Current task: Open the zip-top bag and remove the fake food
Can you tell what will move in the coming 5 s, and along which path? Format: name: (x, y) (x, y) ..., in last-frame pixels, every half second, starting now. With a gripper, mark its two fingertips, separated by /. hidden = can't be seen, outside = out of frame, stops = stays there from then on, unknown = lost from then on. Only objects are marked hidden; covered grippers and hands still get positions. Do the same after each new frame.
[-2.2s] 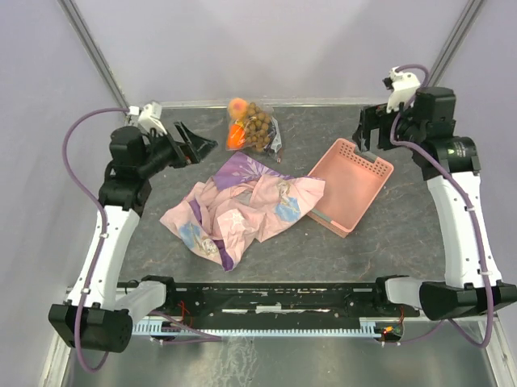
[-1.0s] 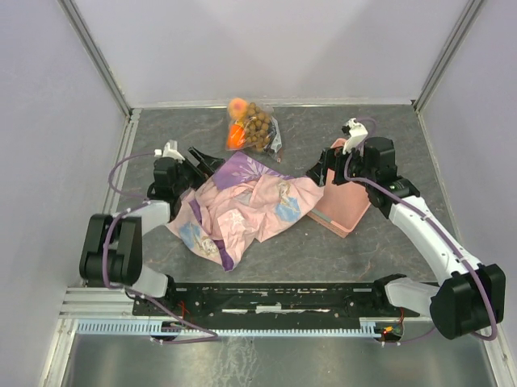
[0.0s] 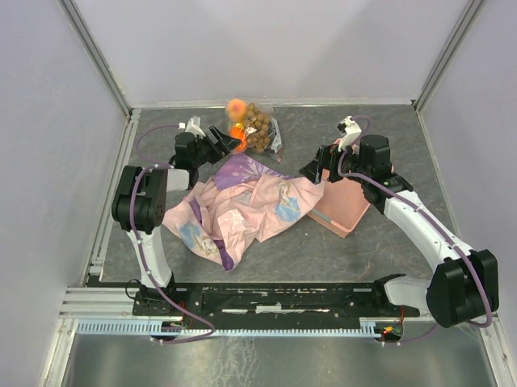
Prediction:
clear zip-top bag of fake food: (253, 128) (254, 128) (249, 132) (241, 138) (232, 146) (231, 150) (232, 140) (235, 123) (238, 115) stops
robot's left gripper: (229, 149)/(240, 141) (235, 150)/(244, 145) (239, 146)/(239, 146) (231, 147)/(231, 147) (229, 157)/(229, 157) (234, 145)/(234, 145) (236, 116)/(236, 116) (237, 95)/(237, 95) (237, 84)/(237, 84) (237, 81)/(237, 81) (235, 80)/(235, 80)
robot's right gripper: (301, 170)/(320, 165) (301, 170)/(320, 165) (300, 171)/(319, 166) (291, 175)/(309, 168) (253, 222)/(262, 199) (253, 214)/(265, 192) (282, 144)/(301, 140) (278, 157)/(293, 148) (273, 140)/(285, 126) (263, 139)/(269, 129) (270, 129)/(270, 129)

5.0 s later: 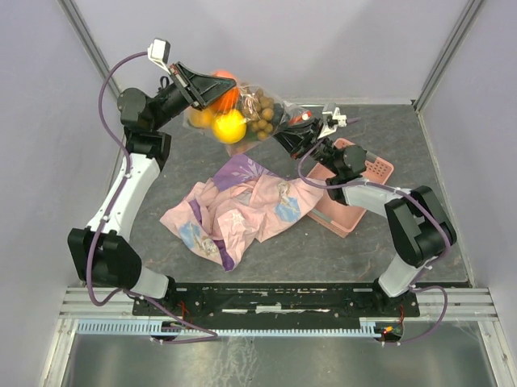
clear zip-top bag of fake food: (241, 114) (250, 135) (260, 159) (266, 174) (267, 174) (270, 180) (268, 184) (263, 182) (260, 184) (258, 186) (273, 199)
robot's left gripper: (235, 80)/(235, 80) (233, 94)/(233, 94) (228, 152)/(229, 150) (196, 175)/(211, 166) (200, 152)/(217, 157) (223, 149)/(235, 164) (244, 155)/(246, 160) (244, 157)/(244, 157) (243, 166)/(243, 166) (245, 160)/(245, 160) (252, 164)/(252, 164)
robot's right gripper: (269, 129)/(269, 129) (280, 136)/(280, 136) (288, 155)/(288, 155) (282, 158)/(282, 158) (271, 147)/(271, 147) (266, 158)/(266, 158) (266, 162)/(266, 162) (265, 158)/(269, 150) (265, 174)/(275, 156) (272, 181)/(279, 165) (283, 183)/(283, 183)

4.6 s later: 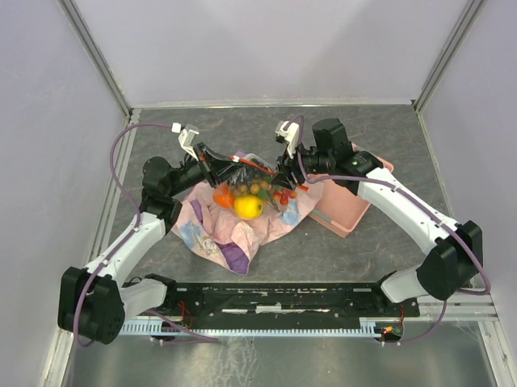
clear zip-top bag of fake food: (257, 187) (279, 204) (307, 227) (283, 210) (252, 187) (256, 192) (258, 203) (260, 205) (261, 208) stops
pink and purple printed cloth: (240, 212) (238, 212) (238, 212) (211, 207) (183, 201) (187, 196) (191, 194) stops
robot's left gripper: (246, 162)/(246, 162) (261, 169)/(261, 169) (296, 198)/(296, 198) (260, 170)/(260, 170) (218, 159)/(218, 159) (229, 177)/(229, 177) (229, 178)/(229, 178) (234, 180)/(234, 180) (234, 181)/(237, 185) (227, 179)/(235, 191) (235, 187)/(235, 187)
robot's right gripper: (271, 181)/(276, 169) (294, 191)/(294, 191) (318, 217)/(318, 217) (289, 190)/(289, 190) (251, 158)/(251, 158) (257, 170)/(268, 155) (243, 178)/(246, 151) (240, 187)/(241, 173) (241, 182)/(241, 182) (245, 187)/(245, 187) (252, 193)/(254, 173)

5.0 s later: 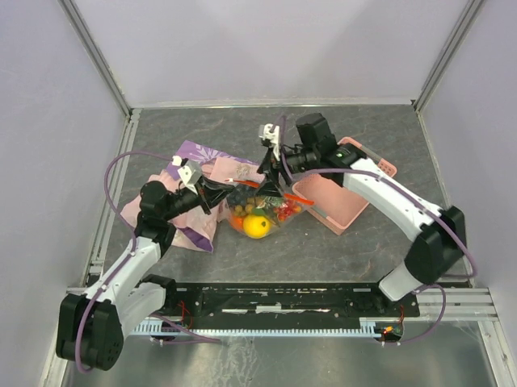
robot's left gripper: (234, 186)/(234, 186) (233, 190)/(233, 190) (233, 190)/(233, 190) (233, 190)/(233, 190) (226, 184)/(235, 198) (233, 185)/(236, 193) (235, 191)/(235, 191) (232, 187)/(232, 187) (229, 185)/(229, 185) stops
robot's right gripper: (254, 194)/(257, 173) (246, 196)/(246, 174) (232, 192)/(231, 179) (228, 187)/(228, 182) (230, 186)/(230, 184) (234, 187)/(234, 185) (234, 188)/(234, 186) (236, 185)/(236, 184) (249, 185)/(249, 184) (259, 187)/(259, 185) (267, 189)/(267, 187)

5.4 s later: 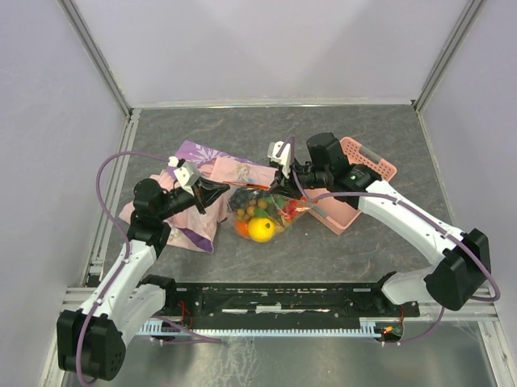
robot's right gripper: (270, 189)/(271, 188) (275, 190)/(276, 189) (282, 193)/(282, 191) (293, 195)/(293, 194) (302, 197)/(303, 196) (308, 199)/(309, 198) (278, 200)/(290, 180) (251, 178)/(261, 160) (245, 182)/(251, 167) stops

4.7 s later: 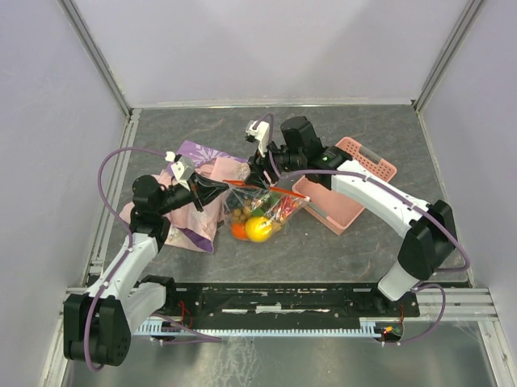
clear zip-top bag of fake food: (262, 210) (261, 209) (260, 208) (259, 208) (260, 204) (261, 200) (262, 200) (262, 200) (261, 200) (255, 198) (246, 195)
robot's left gripper: (228, 185)/(228, 185) (228, 186)/(228, 186) (228, 185)/(228, 185) (209, 163)/(224, 169) (205, 170)/(218, 170) (210, 183)/(222, 176) (241, 192)/(264, 181) (244, 200)/(261, 195) (243, 201)/(252, 198) (251, 197)/(251, 197) (233, 174)/(233, 174)
robot's right gripper: (246, 181)/(252, 167) (249, 184)/(254, 171) (250, 184)/(250, 184) (249, 181)/(249, 181) (250, 171)/(250, 171) (256, 166)/(256, 166) (258, 165)/(258, 165) (258, 165)/(258, 165) (258, 168)/(258, 168) stops

